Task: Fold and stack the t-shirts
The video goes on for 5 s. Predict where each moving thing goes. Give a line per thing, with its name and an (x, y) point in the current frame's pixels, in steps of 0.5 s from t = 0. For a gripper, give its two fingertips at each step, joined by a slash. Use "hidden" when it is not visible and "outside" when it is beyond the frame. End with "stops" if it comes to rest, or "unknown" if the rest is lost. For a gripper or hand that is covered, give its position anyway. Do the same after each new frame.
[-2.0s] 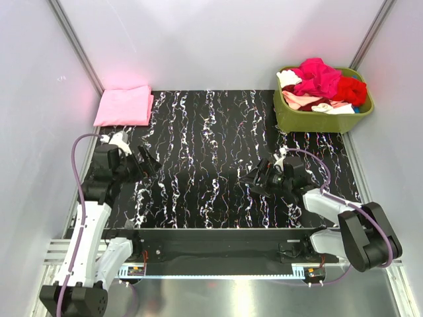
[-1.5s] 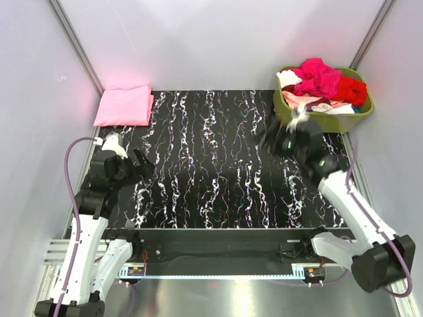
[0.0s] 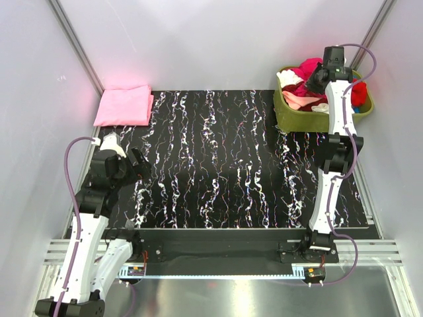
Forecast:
magenta t-shirt: (316, 79) (285, 50) (256, 151) (243, 178) (241, 180) (241, 180) (241, 180) (237, 182) (234, 184) stops
robot's left gripper: (127, 172)/(150, 164) (126, 171)/(149, 164) (124, 173)/(147, 165) (154, 177)/(174, 174) (208, 185)/(221, 189) (216, 181)/(228, 185) (216, 184)/(216, 184) (179, 146)/(179, 146) (170, 168)/(170, 168) (165, 169)/(166, 169) (165, 168)/(165, 169)
robot's right gripper: (306, 89)/(306, 89) (288, 31)/(288, 31) (284, 94)/(299, 108) (286, 145)/(302, 160) (282, 165)/(298, 179) (280, 166)/(297, 179) (280, 166)/(296, 179) (279, 164)/(295, 177) (265, 156)/(278, 162) (259, 157)/(267, 160) (261, 157)/(271, 160)

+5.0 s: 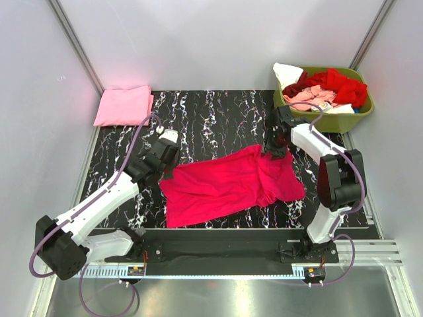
magenta t-shirt: (233, 184) (233, 184) (233, 184) (233, 184) (221, 168) (224, 180) (218, 204) (219, 182) (214, 181) stops
robot's left gripper: (165, 169)/(165, 169) (165, 169)/(165, 169) (164, 168)/(165, 168) (164, 169)/(164, 169) (140, 143)/(140, 143) (110, 159)/(110, 159) (82, 173)/(82, 173) (145, 137)/(145, 137) (137, 139)/(157, 138) (140, 172)/(160, 170) (135, 172)/(156, 170)
robot's right gripper: (262, 157)/(271, 159) (263, 156)/(271, 158) (263, 156)/(267, 157) (263, 155)/(263, 155) (291, 121)/(291, 121) (328, 150)/(328, 150) (367, 163)/(367, 163) (288, 80)/(288, 80) (240, 128)/(258, 131) (237, 102)/(254, 104) (231, 129)/(238, 128)

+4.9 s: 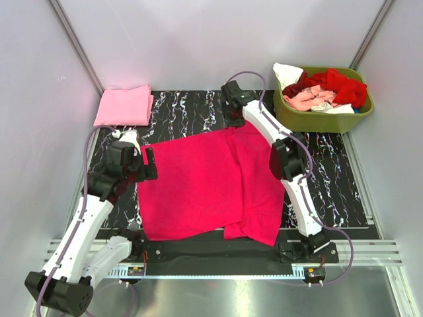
robot's left gripper: (134, 171)/(156, 169) (135, 171)/(157, 169) (135, 170)/(157, 168) (136, 170)/(157, 168) (136, 170)/(157, 168) (136, 170)/(157, 168) (136, 170)/(157, 168) (136, 170)/(157, 168) (136, 170)/(157, 168) (138, 172)/(159, 170) (147, 170)/(165, 165)
robot's right gripper: (228, 128)/(236, 127) (232, 130)/(240, 128) (232, 133)/(239, 131) (233, 132)/(239, 130) (233, 130)/(239, 129) (237, 128)/(242, 128) (237, 130)/(238, 130) (246, 120)/(246, 120) (263, 95)/(263, 95) (255, 95)/(274, 94) (247, 138)/(266, 139)

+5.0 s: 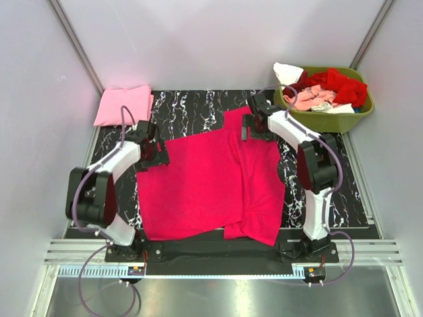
magenta t-shirt: (213, 180) (213, 168) (212, 160) (211, 157) (211, 157) (212, 157) (214, 157) stops
robot's left gripper: (147, 170)/(166, 164) (145, 147)/(159, 144) (144, 125)/(159, 125) (139, 124)/(159, 120) (143, 188)/(161, 180) (136, 190)/(152, 180) (120, 180)/(137, 170) (121, 185)/(138, 173) (133, 207)/(145, 193) (129, 209)/(139, 196) (132, 200)/(133, 198)
robot's right gripper: (247, 141)/(267, 142) (249, 135)/(267, 137) (248, 125)/(266, 126) (250, 127)/(270, 130) (245, 188)/(265, 194) (253, 182)/(271, 193) (266, 178)/(283, 190) (277, 173)/(295, 186) (275, 171)/(293, 184) (274, 174)/(292, 187) (273, 175)/(291, 188)

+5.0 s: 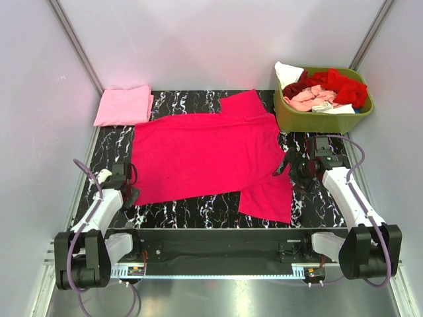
robot's left gripper: (131, 201)/(133, 198) (132, 192)/(132, 192) (132, 190)/(132, 190) (132, 190)/(132, 190) (132, 190)/(132, 190) (144, 193)/(144, 193) (141, 196)/(141, 196) (134, 192)/(134, 192) (132, 188)/(132, 188) (131, 180)/(131, 180) (132, 178)/(132, 178)
robot's right gripper: (274, 175)/(291, 188) (261, 192)/(281, 202) (268, 218)/(281, 225) (273, 214)/(283, 219) (277, 213)/(277, 213) (276, 199)/(276, 199) (283, 211)/(283, 211) (275, 187)/(275, 187) (273, 164)/(273, 164) (277, 148)/(277, 148) (276, 147)/(276, 147)

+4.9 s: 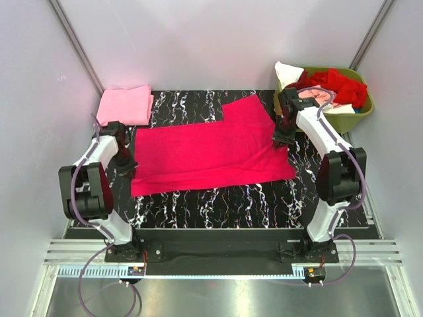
robot's left gripper: (132, 178)/(132, 178) (133, 176)/(133, 176) (122, 170)/(137, 161) (134, 195)/(146, 183) (133, 194)/(143, 182) (135, 183)/(135, 183) (127, 184)/(127, 184) (117, 179)/(131, 166) (119, 183)/(134, 172) stops
robot's right gripper: (276, 148)/(276, 148) (275, 140)/(275, 140) (266, 124)/(285, 130) (283, 162)/(298, 174) (283, 169)/(292, 178) (287, 173)/(287, 173) (297, 177)/(297, 177) (296, 168)/(308, 181) (272, 166)/(278, 171) (265, 168)/(271, 172) (266, 168)/(272, 173)

